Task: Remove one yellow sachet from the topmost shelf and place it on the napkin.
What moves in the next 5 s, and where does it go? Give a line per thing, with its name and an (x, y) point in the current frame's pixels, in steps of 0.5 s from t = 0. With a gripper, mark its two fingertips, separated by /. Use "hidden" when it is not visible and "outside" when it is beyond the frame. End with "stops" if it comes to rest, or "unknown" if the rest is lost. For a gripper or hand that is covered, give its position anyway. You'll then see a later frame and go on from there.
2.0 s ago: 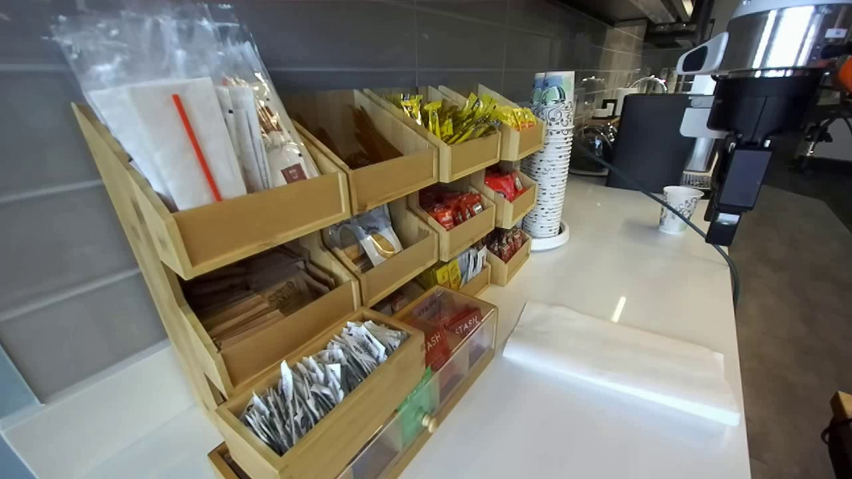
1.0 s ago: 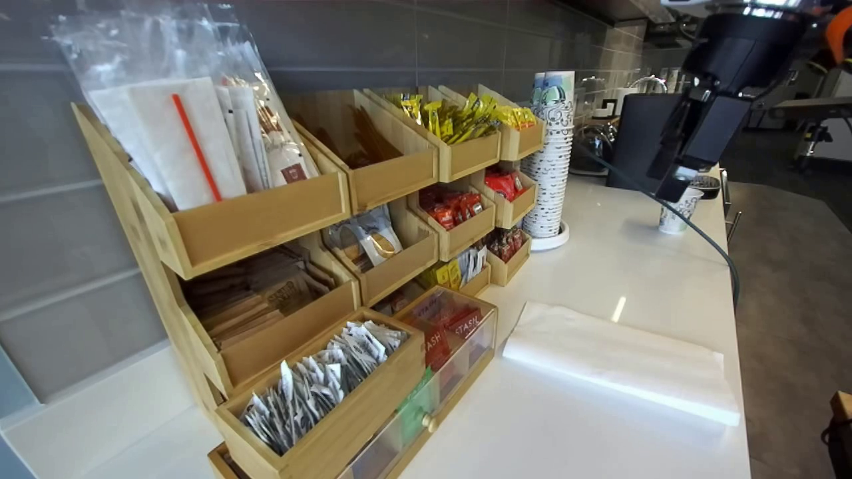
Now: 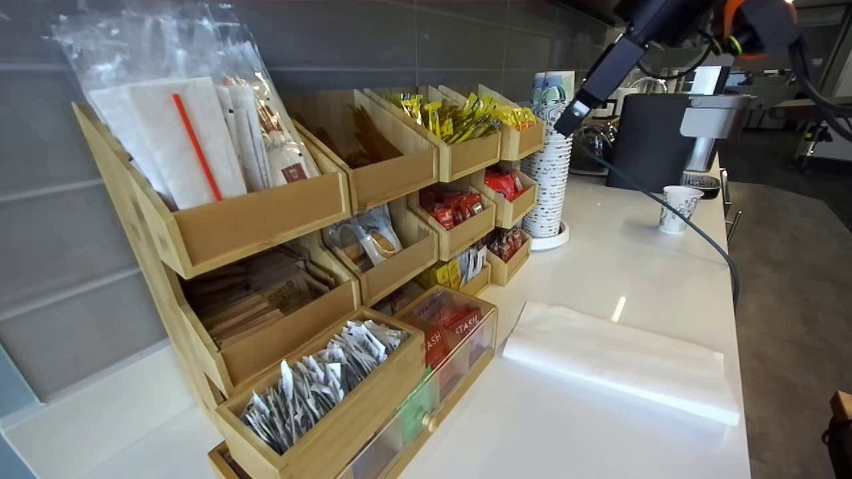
yellow sachet: (437, 130) (437, 130) (437, 130) (437, 130) (437, 130) (437, 130) (437, 130) (437, 130) (437, 130) (441, 122) (448, 108)
gripper: (566, 119)/(559, 131) (517, 98)/(504, 101) (490, 98)/(476, 99) (477, 92)/(464, 96) (464, 95)/(452, 102) (452, 97)/(444, 103) (454, 94)/(441, 102) (443, 102)/(433, 108) (432, 105)/(431, 106) (432, 99)/(432, 99) (444, 58)/(444, 58)

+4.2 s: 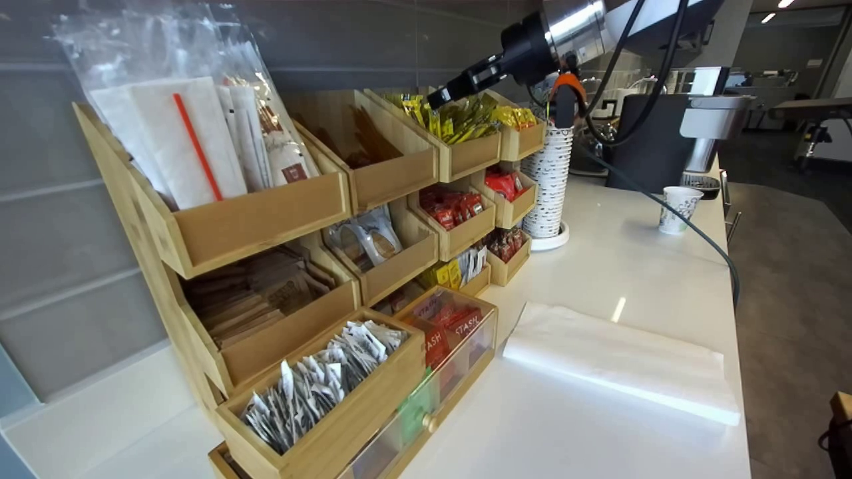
yellow sachet: (437, 130) (444, 116) (451, 102) (461, 93) (501, 154) (546, 201) (617, 200) (659, 224) (672, 256) (663, 281) (622, 311)
gripper: (432, 104)/(432, 104) (434, 86)/(434, 86) (451, 38)/(451, 38) (463, 56)/(463, 56) (489, 99)/(488, 99) (531, 172)/(531, 172) (592, 159)/(592, 159) (622, 190)/(622, 190) (636, 227)/(636, 228) (627, 253)/(627, 253) (617, 255)/(620, 265)

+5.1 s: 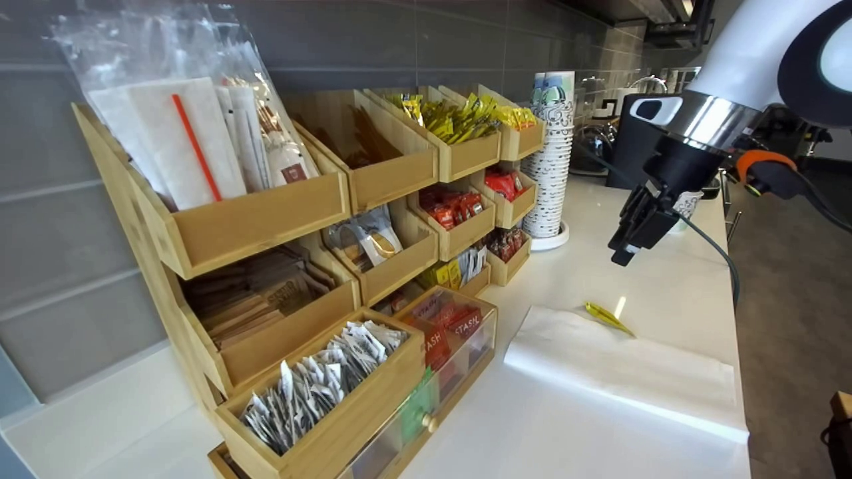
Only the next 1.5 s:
gripper: (615, 249)/(619, 262) (618, 210)/(626, 230) (641, 188)/(656, 201) (641, 189)/(656, 203)

